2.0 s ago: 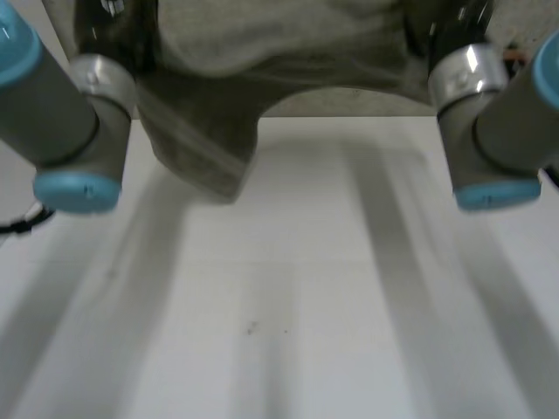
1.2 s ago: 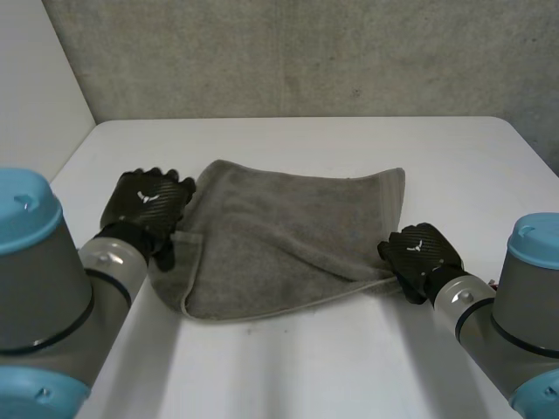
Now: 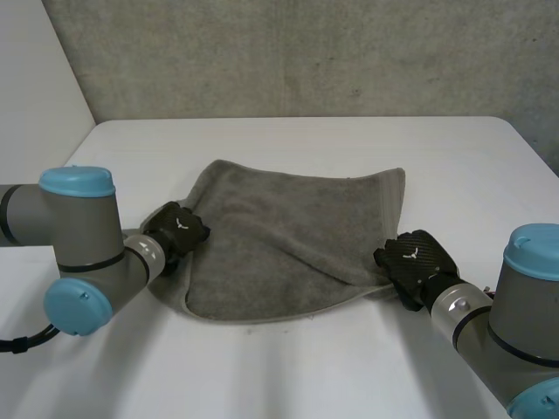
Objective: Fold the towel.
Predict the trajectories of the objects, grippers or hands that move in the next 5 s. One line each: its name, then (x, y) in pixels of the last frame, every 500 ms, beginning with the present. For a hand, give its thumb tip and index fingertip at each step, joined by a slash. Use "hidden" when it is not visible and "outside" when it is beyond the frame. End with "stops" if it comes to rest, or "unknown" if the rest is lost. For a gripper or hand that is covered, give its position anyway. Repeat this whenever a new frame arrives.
grey towel: (282, 240) (281, 225) (273, 229) (273, 124) (275, 150) (281, 184) (287, 212) (291, 222) (292, 221) (294, 222) (297, 227)
left hand: (180, 259)/(206, 232) (129, 236)/(155, 201) (73, 212)/(92, 170) (89, 62)/(94, 32) (125, 154)/(129, 132) (127, 201)/(133, 179) (120, 221)/(127, 197) (117, 230)/(125, 205) (118, 231)/(126, 206) (121, 240)/(130, 213) (123, 246)/(132, 218)
right hand: (405, 299)/(378, 258) (424, 271)/(399, 227) (479, 199)/(452, 157) (476, 56)/(465, 29) (431, 168)/(412, 131) (428, 240)/(409, 201) (439, 286)/(425, 250) (450, 298)/(437, 266) (463, 286)/(448, 260) (479, 283)/(464, 261) (471, 306)/(452, 270)

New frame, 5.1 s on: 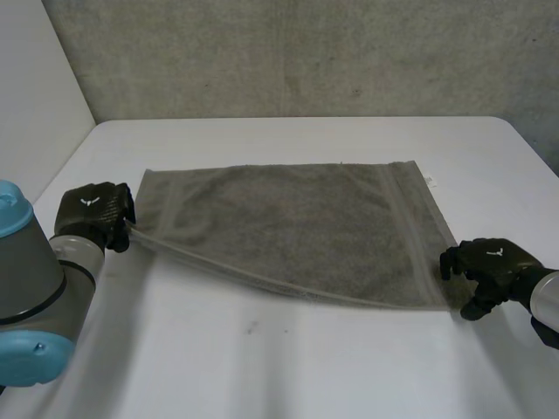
grey towel: (297, 229) (293, 228) (293, 228) (293, 224) (296, 238) (297, 242) (297, 243) (295, 237) (295, 237) (331, 242) (365, 247)
left hand: (123, 246)/(132, 218) (121, 226)/(128, 203) (121, 228)/(129, 205) (122, 230)/(130, 208) (114, 295)/(126, 270) (131, 258)/(139, 234) (150, 224)/(156, 193) (170, 213)/(173, 146) (155, 242)/(157, 162) (158, 262)/(157, 183) (157, 265)/(156, 186)
right hand: (466, 314)/(445, 273) (441, 315)/(425, 274) (442, 306)/(431, 271) (454, 292)/(436, 269) (489, 285)/(473, 263) (473, 244)/(455, 216) (457, 211)/(438, 174) (449, 218)/(433, 162) (467, 252)/(453, 199) (466, 266)/(455, 230) outside

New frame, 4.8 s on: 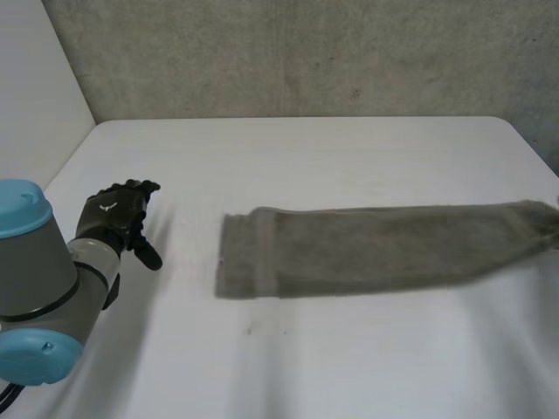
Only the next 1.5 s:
grey towel: (384, 248) (336, 244) (331, 247) (326, 250)
left hand: (157, 265)/(156, 186) (156, 265)/(155, 186) (159, 270)/(159, 191) (161, 275)/(162, 196)
right hand: outside (323, 209)/(288, 170) (366, 236)/(341, 199) (409, 263)/(394, 228)

